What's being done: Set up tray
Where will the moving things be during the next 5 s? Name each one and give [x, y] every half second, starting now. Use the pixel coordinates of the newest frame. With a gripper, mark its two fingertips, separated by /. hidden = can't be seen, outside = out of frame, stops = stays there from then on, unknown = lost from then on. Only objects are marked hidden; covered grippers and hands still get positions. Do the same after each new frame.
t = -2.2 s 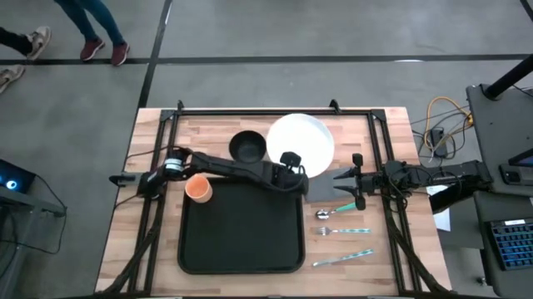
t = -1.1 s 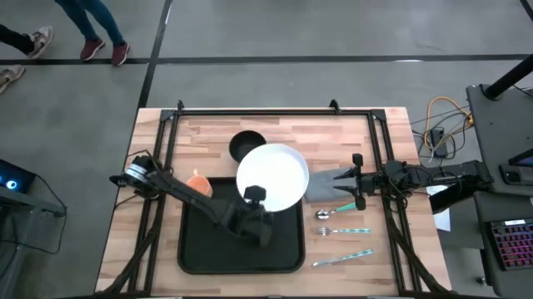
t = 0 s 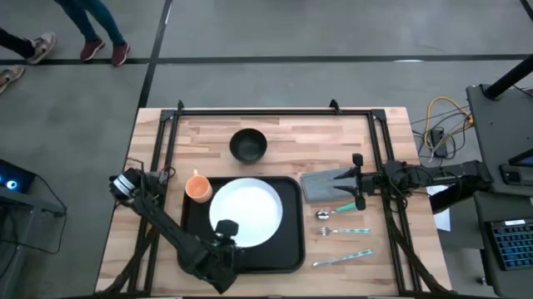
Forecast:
white plate: [246, 213] [236, 219] [229, 230] [222, 231] [220, 232] [222, 230] [229, 224] [229, 225] [228, 227] [225, 229] [224, 231]
robot's left gripper: [236, 244]/[236, 244] [228, 254]/[228, 254] [222, 266]/[222, 266] [216, 268]/[216, 268] [216, 267]/[215, 271] [220, 259]/[219, 268] [225, 254]/[224, 262] [227, 247]/[226, 255] [215, 249]/[215, 257] [206, 249]/[206, 257] [211, 241]/[211, 249]

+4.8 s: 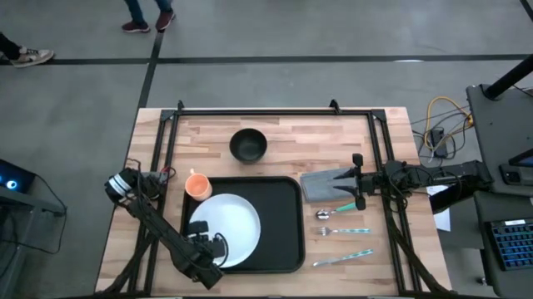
black bowl: [248, 146] [248, 146] [248, 146] [248, 146] [248, 146] [248, 146] [249, 146] [245, 141] [247, 146] [251, 163] [242, 184]
robot's left gripper: [206, 246]/[206, 254] [221, 230]/[221, 238] [236, 196]/[236, 203] [241, 177]/[241, 184] [248, 163]/[248, 170] [244, 156]/[244, 162] [245, 155]/[245, 161] [245, 158]/[245, 158] [247, 162]/[247, 162] [249, 181]/[249, 181] [241, 204]/[241, 204]

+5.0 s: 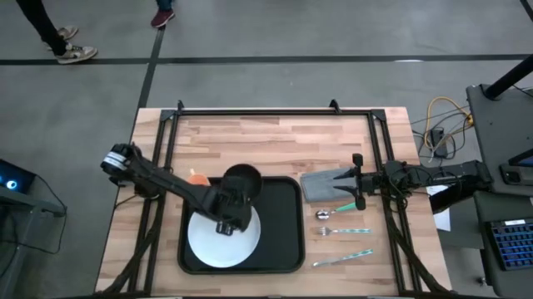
black bowl: [242, 184] [232, 208] [222, 223] [219, 228] stops
robot's left gripper: [241, 204]/[241, 204] [231, 229]/[231, 229] [220, 246]/[220, 246] [218, 250]/[218, 250] [218, 248]/[217, 252] [220, 249]/[219, 253] [240, 238]/[239, 243] [255, 198]/[256, 203] [242, 185]/[242, 190] [217, 174]/[216, 179] [204, 171]/[203, 176]

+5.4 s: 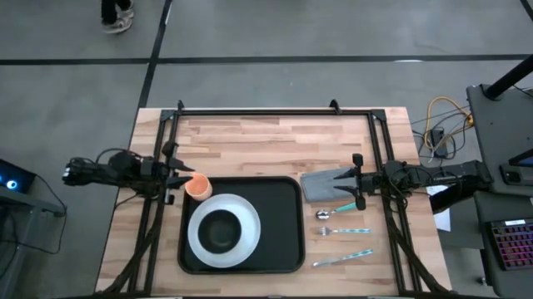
robot's left gripper: [197, 170]/[196, 175] [196, 174]/[195, 178] [204, 179]/[204, 184] [208, 183]/[207, 187] stops

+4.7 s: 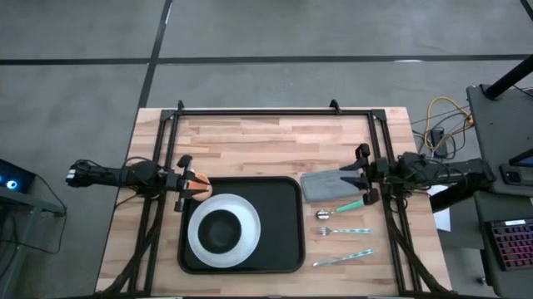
robot's right gripper: [339, 177]/[338, 170] [328, 178]/[328, 172] [324, 189]/[324, 182] [323, 205]/[324, 198] [320, 209]/[321, 202] [320, 207]/[323, 195] [316, 206]/[318, 194] [310, 207]/[312, 195] [310, 207]/[311, 195] [305, 200]/[306, 192] [307, 205]/[308, 194]

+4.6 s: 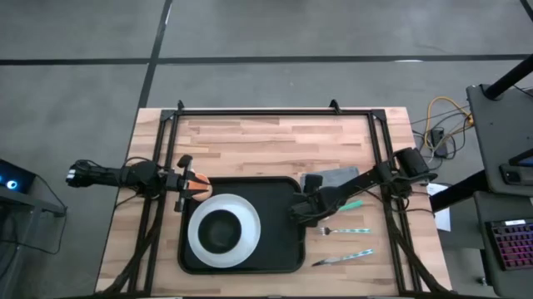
gray cloth napkin: [331, 184] [331, 184] [331, 184] [333, 182] [330, 178] [312, 178] [301, 183] [294, 198] [290, 191] [285, 179] [279, 188]
robot's right gripper: [304, 200]/[305, 192] [309, 206]/[310, 193] [313, 202]/[314, 189] [313, 190]/[313, 187] [311, 181]/[311, 181] [296, 185]/[296, 185] [289, 196]/[289, 196] [287, 216]/[287, 216] [288, 231]/[288, 231] [280, 198]/[280, 198] [277, 186]/[277, 186]

